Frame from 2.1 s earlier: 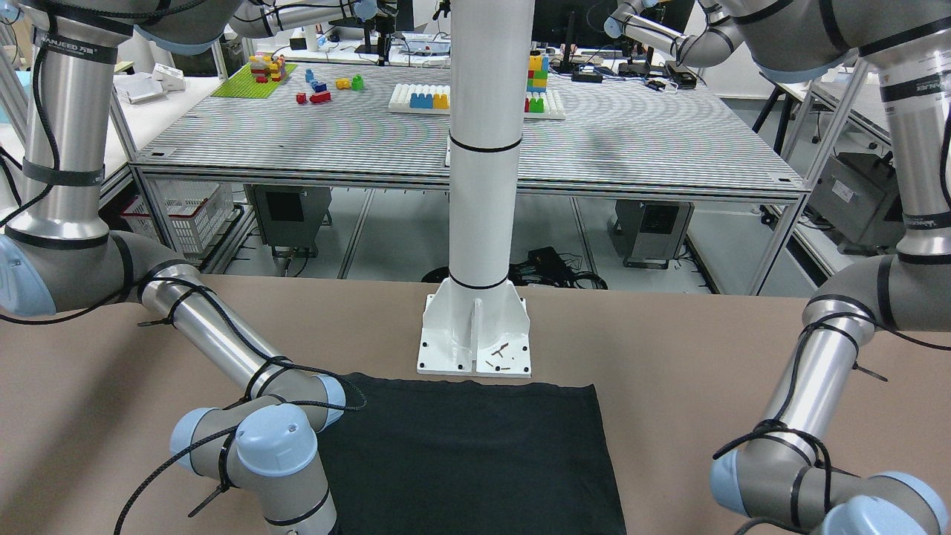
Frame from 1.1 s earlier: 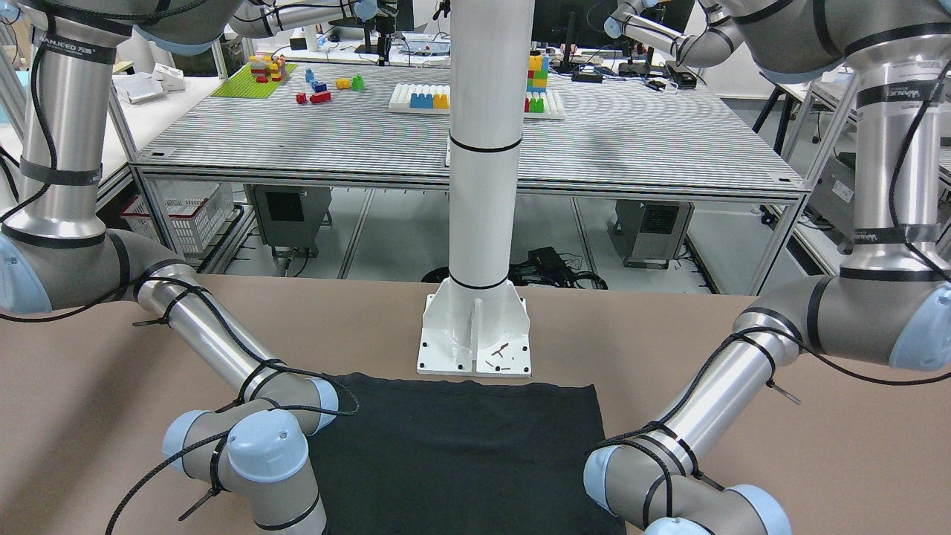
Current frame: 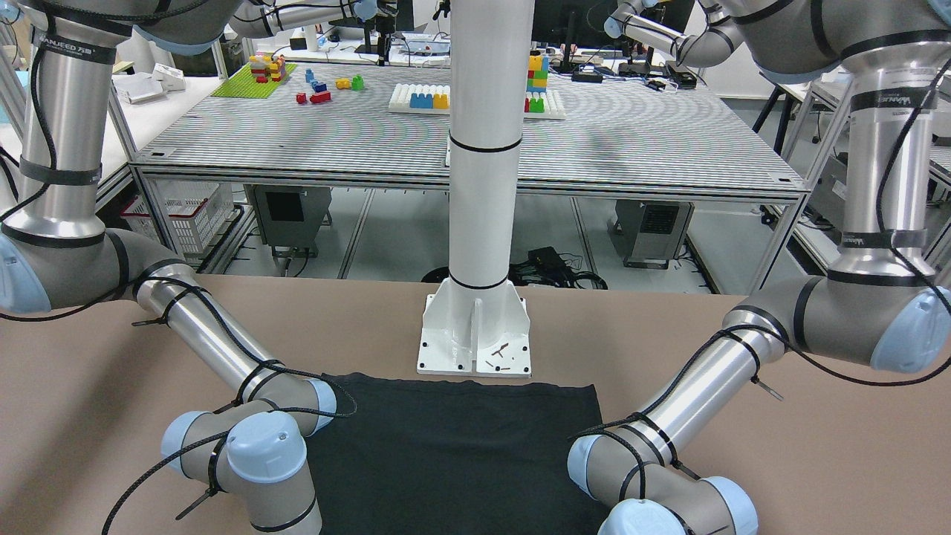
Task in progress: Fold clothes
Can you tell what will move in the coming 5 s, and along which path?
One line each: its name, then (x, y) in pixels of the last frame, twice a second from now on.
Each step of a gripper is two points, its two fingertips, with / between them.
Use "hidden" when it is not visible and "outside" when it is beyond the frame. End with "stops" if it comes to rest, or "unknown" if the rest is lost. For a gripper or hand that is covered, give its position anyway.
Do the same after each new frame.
right gripper: outside outside outside outside outside outside outside (577, 534)/(638, 534) (582, 528)/(640, 528) (599, 507)/(653, 507) (602, 507)/(655, 507)

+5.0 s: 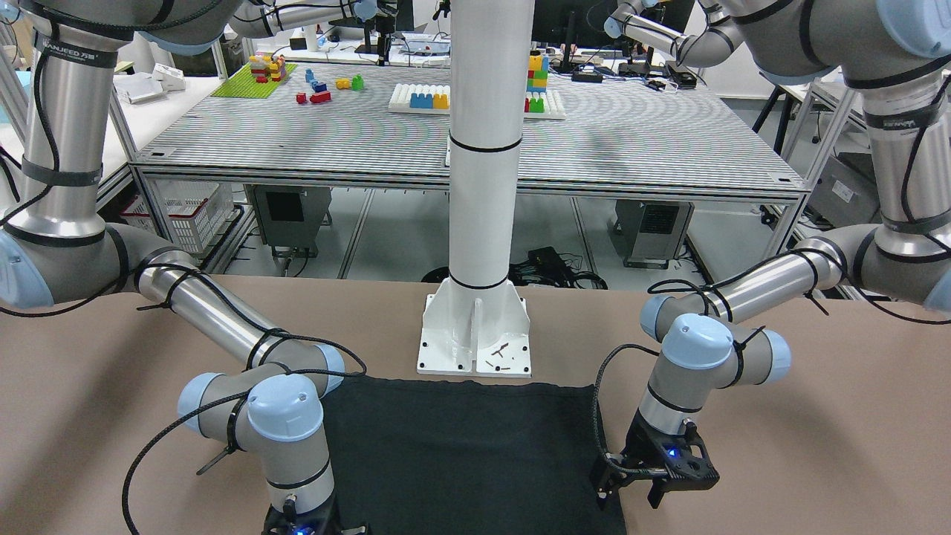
left gripper: (300, 534)/(366, 534) (287, 534)/(352, 534) (276, 533)/(340, 533) (276, 519)/(337, 517) (276, 504)/(333, 501) (278, 474)/(330, 472) (285, 412)/(324, 417) (292, 384)/(326, 392) (300, 373)/(331, 382) (305, 374)/(333, 383) (309, 376)/(334, 383)
right gripper: (602, 507)/(655, 507) (601, 504)/(655, 503) (600, 501)/(654, 499) (601, 498)/(654, 497) (601, 496)/(655, 495) (599, 493)/(651, 490) (590, 486)/(638, 479) (586, 484)/(634, 476) stops

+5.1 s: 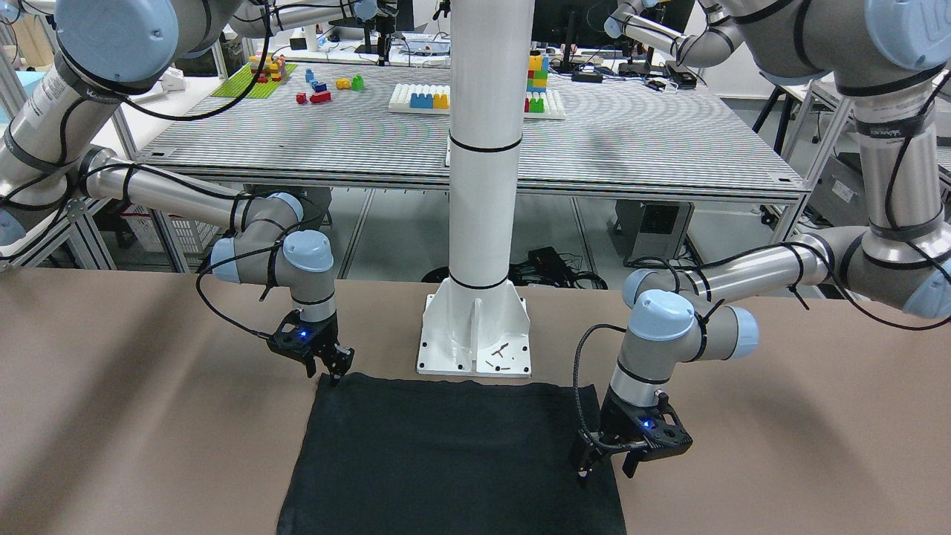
black T-shirt: (453, 464) (453, 464) (453, 464) (453, 464) (453, 464) (453, 464) (453, 464) (453, 464) (453, 464) (452, 477) (451, 489)
left gripper: (311, 376)/(334, 383) (314, 374)/(331, 380) (316, 372)/(327, 376) (319, 370)/(324, 372) (321, 369)/(326, 370) (323, 368)/(328, 369) (324, 367)/(328, 368) (324, 366)/(328, 368) (322, 368)/(327, 369) (297, 404)/(302, 406) (272, 441)/(278, 443)
right gripper: (582, 483)/(629, 476) (583, 480)/(628, 472) (583, 477)/(628, 468) (584, 474)/(627, 464) (585, 442)/(618, 435) (586, 408)/(610, 405) (589, 392)/(604, 391) (592, 388)/(602, 387) (595, 385)/(599, 385) (605, 418)/(610, 417) (615, 450)/(620, 449)

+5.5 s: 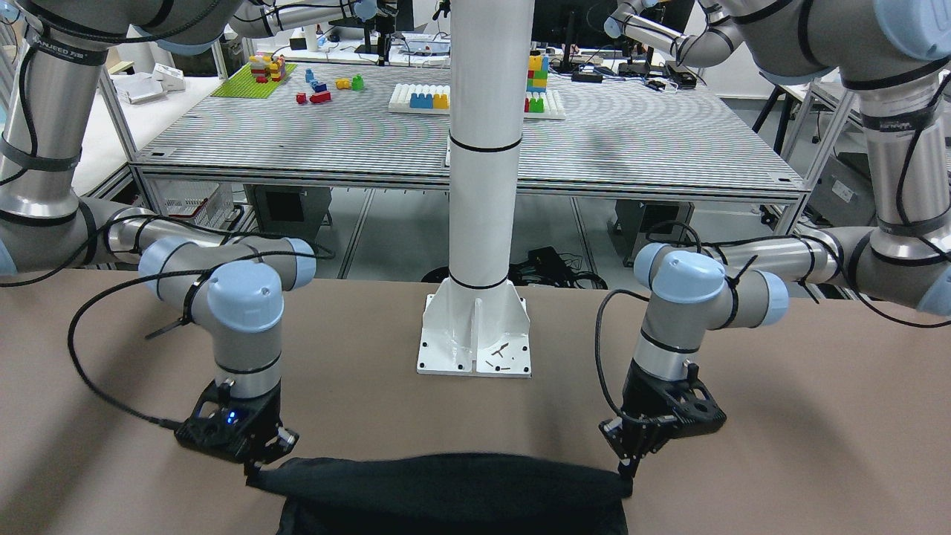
black T-shirt: (450, 501) (411, 512) (372, 524) (349, 531) hidden hidden hidden hidden hidden hidden (403, 464)
left gripper: (248, 477)/(254, 479) outside outside outside outside outside (238, 534)/(284, 534) (249, 534)/(277, 534) (278, 503)/(291, 502) (350, 392)/(357, 390) (391, 328)/(395, 325)

